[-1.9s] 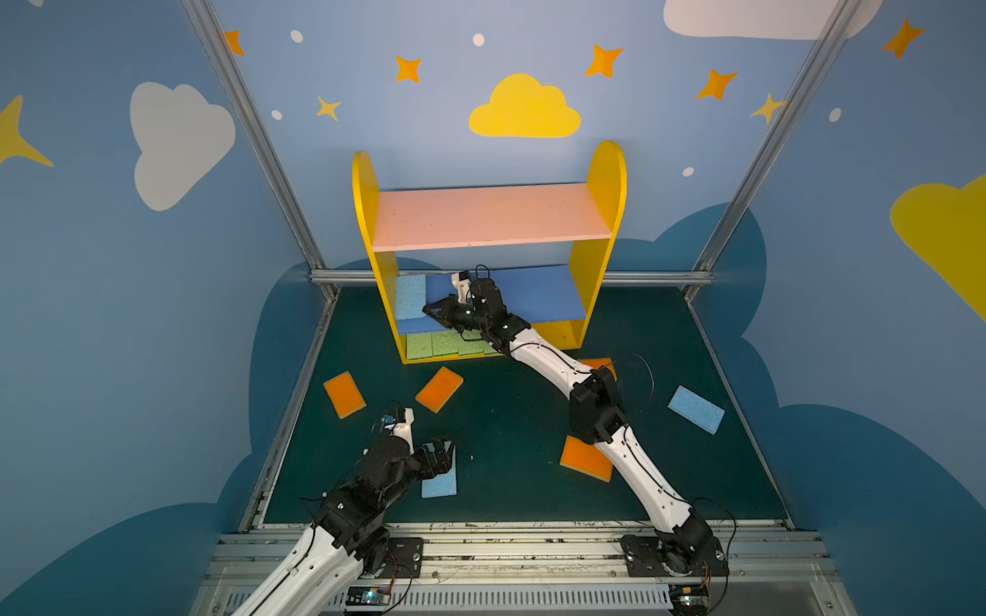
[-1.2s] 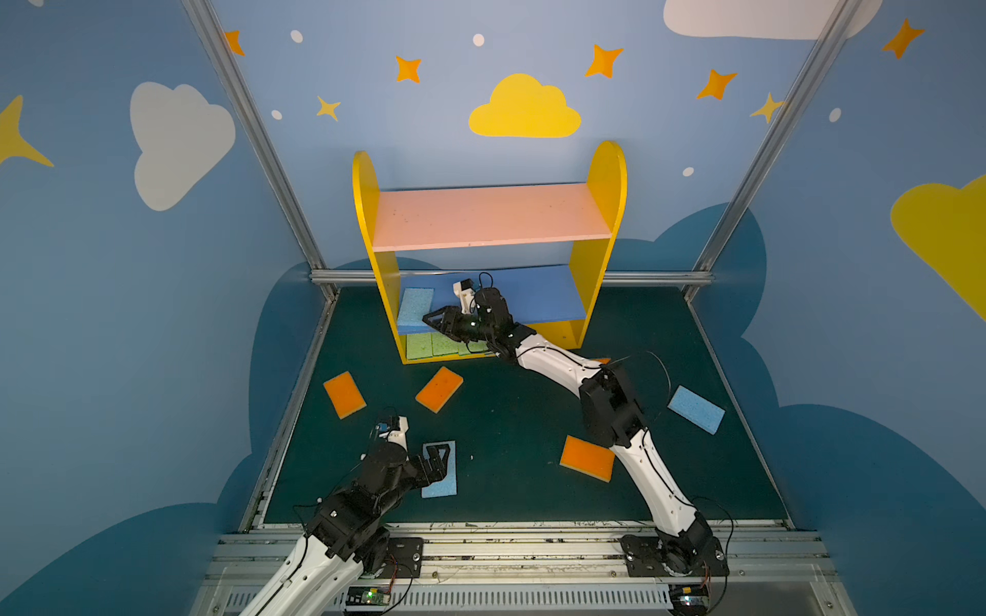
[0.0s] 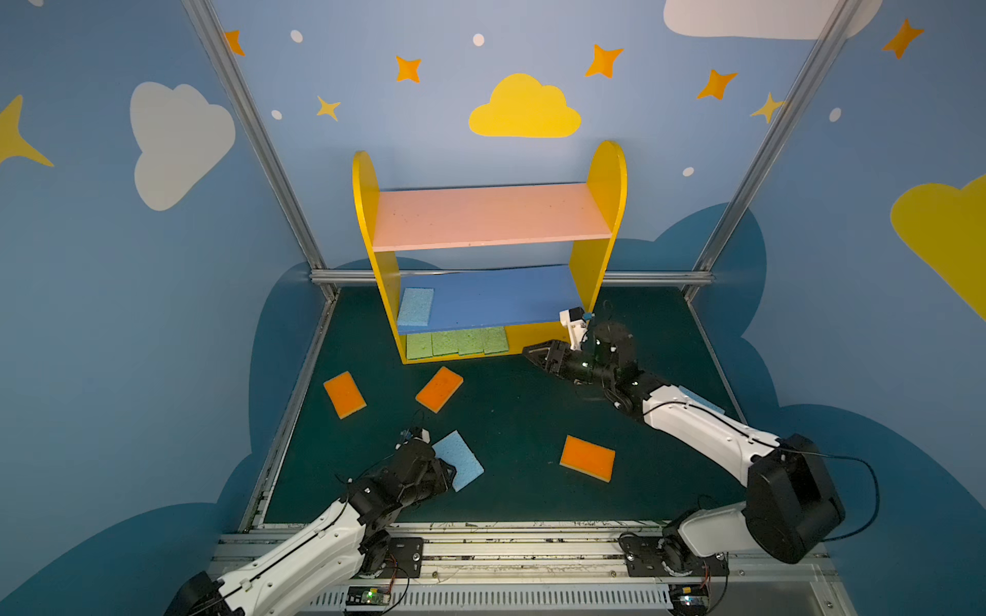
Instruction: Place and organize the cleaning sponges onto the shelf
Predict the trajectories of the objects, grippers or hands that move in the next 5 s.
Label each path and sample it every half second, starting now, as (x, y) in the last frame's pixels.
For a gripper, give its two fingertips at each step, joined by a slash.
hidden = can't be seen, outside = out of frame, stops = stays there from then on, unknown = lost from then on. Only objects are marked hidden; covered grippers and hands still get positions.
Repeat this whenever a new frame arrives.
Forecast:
blue sponge: (458, 460) (465, 459) (465, 459) (465, 457) (467, 456) (467, 455) (465, 456) (468, 456) (467, 457) (465, 447) (461, 379)
robot's left gripper: (446, 476)/(455, 472) (473, 442)/(473, 442) (466, 426)/(487, 421) (453, 460)/(454, 460) (455, 463)/(456, 463) (457, 462)/(458, 461) (456, 462)/(457, 462) (454, 465)/(454, 465) (454, 466)/(455, 466) (434, 462)/(466, 451) (418, 457)/(449, 444)
robot's right gripper: (524, 351)/(532, 355) (547, 378)/(556, 383) (534, 419)/(544, 422) (497, 438)/(507, 439) (483, 450)/(492, 451) (475, 460)/(485, 461) (476, 462)/(487, 462) (486, 440)/(497, 441) (480, 462)/(487, 462) (486, 452)/(486, 452) (483, 392)/(483, 392)

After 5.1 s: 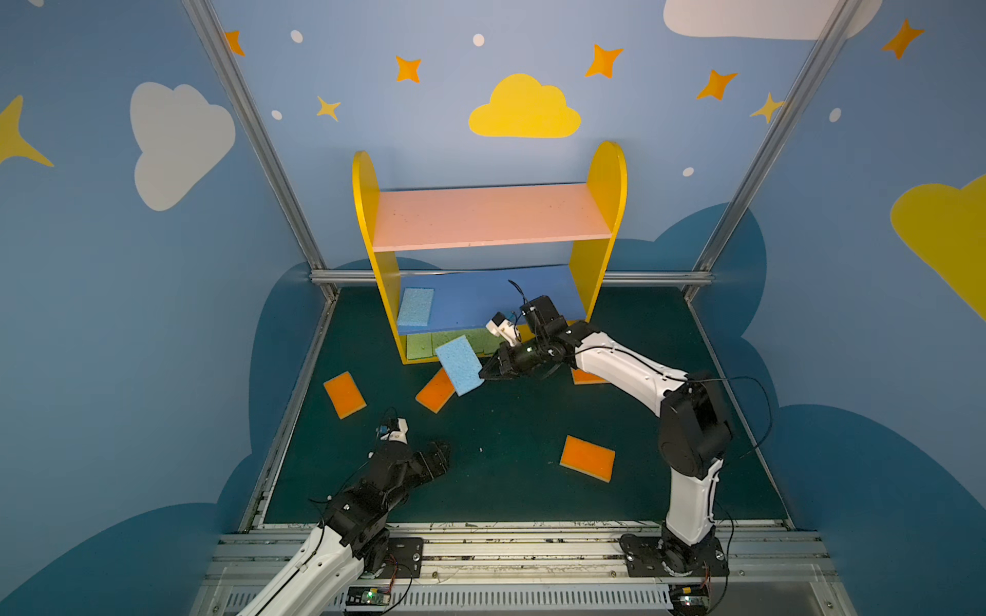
blue sponge: (461, 365) (457, 321) (449, 297) stops
blue sponge: hidden (696, 410) (696, 410) (696, 410) (696, 410) (696, 410) (696, 410) (696, 410) (695, 410) (666, 397) (624, 397)
robot's left gripper: (418, 460)/(449, 447) (423, 462)/(455, 451) (425, 456)/(456, 447) (425, 455)/(456, 446) (425, 455)/(456, 446) (429, 454)/(459, 446) (455, 442)/(487, 437) (483, 424)/(516, 422) (484, 426)/(517, 424) stops
robot's right gripper: (480, 376)/(480, 376) (472, 333)/(472, 333) (459, 310)/(459, 310) (454, 310)/(455, 312) (450, 310)/(456, 317) (468, 317)/(478, 323) (563, 338)/(567, 342) (650, 364)/(652, 366) (687, 403)/(688, 404) (669, 395)/(669, 395) (599, 389)/(599, 389)

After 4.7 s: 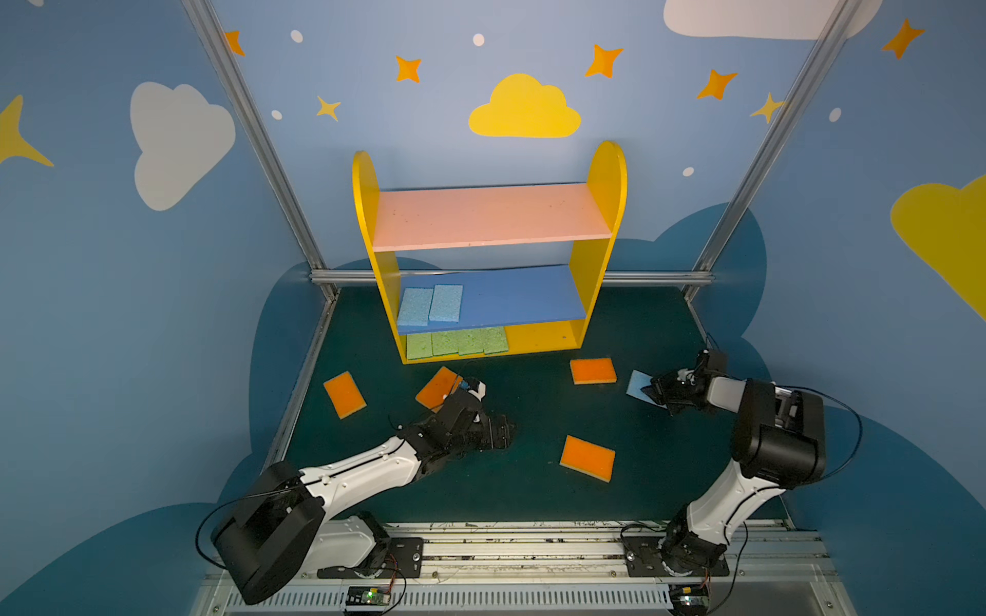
blue sponge: (652, 391) (605, 400) (558, 409) (539, 413) (539, 413) (538, 413) (537, 414) (535, 414) (531, 413) stops
orange sponge: (593, 371) (566, 370) (539, 370) (528, 370) stops
robot's left gripper: (483, 429)/(516, 427) (478, 433)/(511, 431) (474, 434)/(503, 432) (493, 439)/(494, 439) (505, 441)/(506, 441) (510, 439)/(511, 439) (512, 439)/(512, 439) (513, 438)/(514, 438) (527, 434)/(528, 434) (509, 427)/(509, 427) (493, 420)/(494, 420)
robot's right gripper: (641, 390)/(641, 391) (564, 396)/(564, 396) (518, 392)/(522, 395) (551, 387)/(563, 395) (559, 406)/(570, 414) (554, 421)/(563, 429) (550, 428)/(560, 434) (561, 413)/(571, 421) (547, 417)/(557, 424) (551, 421)/(551, 421) (545, 413)/(558, 419)

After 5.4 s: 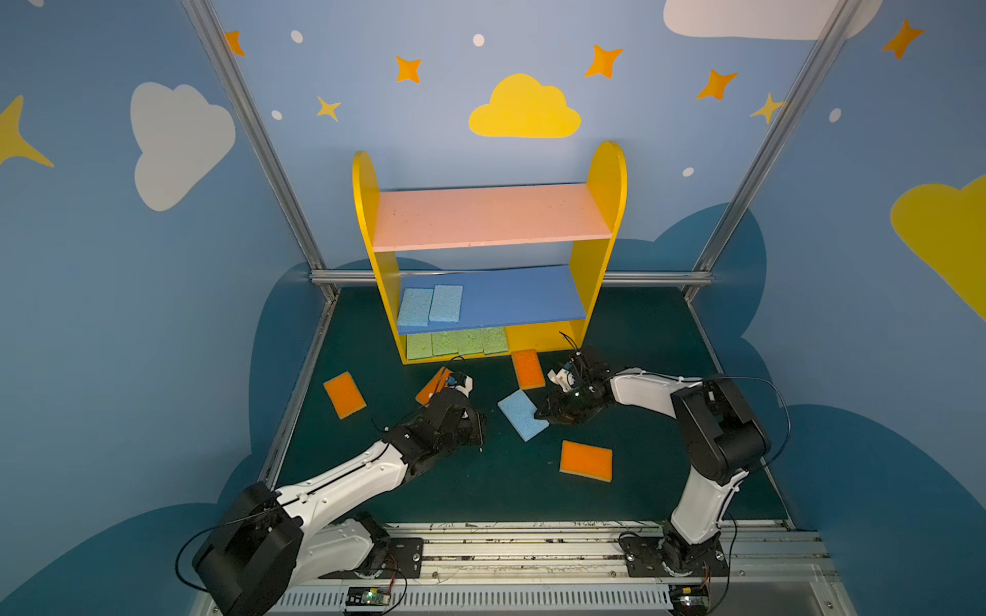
blue sponge: (524, 416) (518, 416) (517, 416) (517, 416) (510, 393) (500, 330) (487, 310) (475, 302) stops
robot's left gripper: (485, 420)/(487, 420) (473, 417)/(475, 417) (458, 424)/(466, 423) (444, 427)/(473, 423) (433, 425)/(463, 421) (423, 440)/(453, 434) (418, 443)/(450, 436) (419, 440)/(450, 433) (420, 441)/(449, 434) (433, 420)/(444, 417) (425, 390)/(438, 385)
robot's right gripper: (536, 417)/(547, 421) (538, 413)/(538, 413) (530, 410)/(545, 414) (530, 424)/(535, 425) (529, 409)/(529, 409) (516, 338)/(516, 338) (500, 315)/(501, 315) (486, 311)/(486, 311) (477, 303)/(487, 311) (516, 302)/(529, 308) (552, 371)/(566, 376)

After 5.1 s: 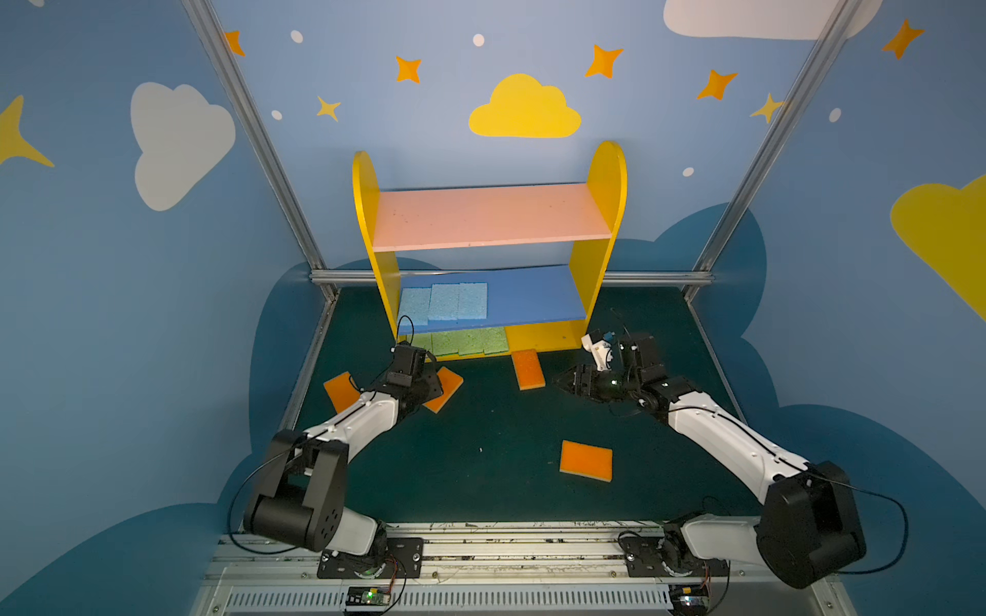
orange sponge: (439, 390) (444, 390) (469, 415) (476, 422) (475, 425) (473, 430) (473, 430) (473, 430) (473, 430) (465, 431) (461, 431)
robot's left gripper: (424, 388)/(438, 382) (428, 392)/(441, 387) (454, 420)/(466, 414) (455, 421)/(469, 414) (465, 436)/(474, 432) (474, 437)/(485, 434) (446, 439)/(457, 434) (449, 459)/(464, 453) (455, 456)/(469, 450) (443, 461)/(455, 453) (439, 460)/(450, 451)
robot's right gripper: (553, 381)/(567, 385) (550, 389)/(562, 394) (525, 404)/(538, 409) (510, 418)/(523, 423) (500, 427)/(514, 433) (497, 430)/(511, 435) (492, 440)/(506, 444) (490, 436)/(504, 440) (494, 437)/(504, 439) (482, 446)/(482, 446) (477, 446)/(477, 446)

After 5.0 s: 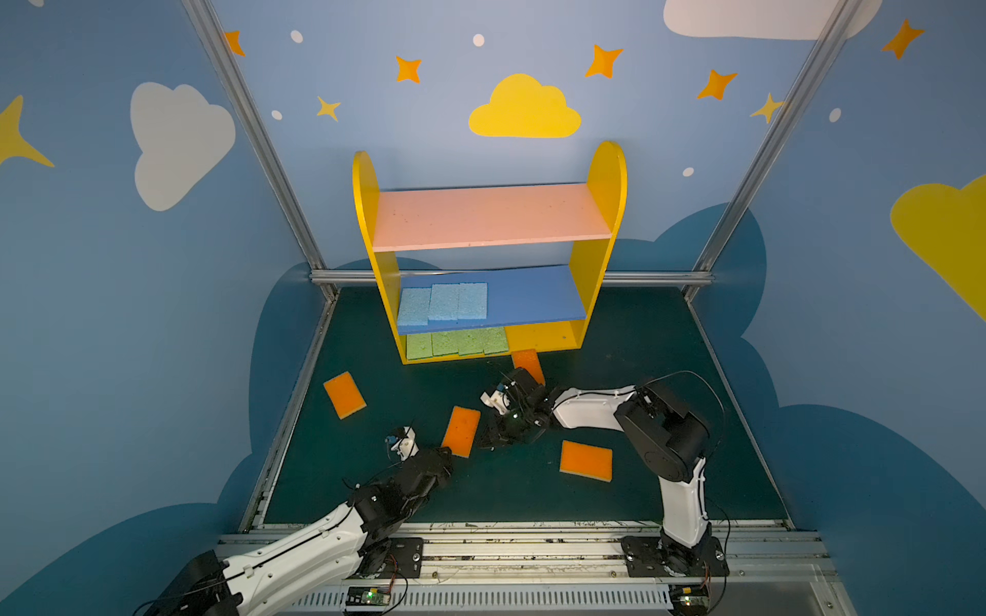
orange sponge: (461, 431) (461, 431) (463, 431) (466, 415) (460, 364) (438, 267) (422, 216) (407, 201) (394, 203) (397, 209) (400, 217)
robot's left gripper: (439, 460)/(450, 452) (444, 458)/(453, 450) (447, 453)/(454, 446) (451, 442)/(451, 441) (447, 384)/(448, 383) (422, 283)/(422, 282) (407, 233)/(407, 232) (388, 223)/(388, 222) (379, 228)/(379, 228) (378, 237)/(381, 222) (381, 242)/(391, 207)
robot's right gripper: (477, 446)/(477, 446) (486, 447)/(486, 447) (491, 446)/(491, 446) (494, 445)/(494, 445) (502, 436)/(503, 436) (502, 421)/(502, 422) stops

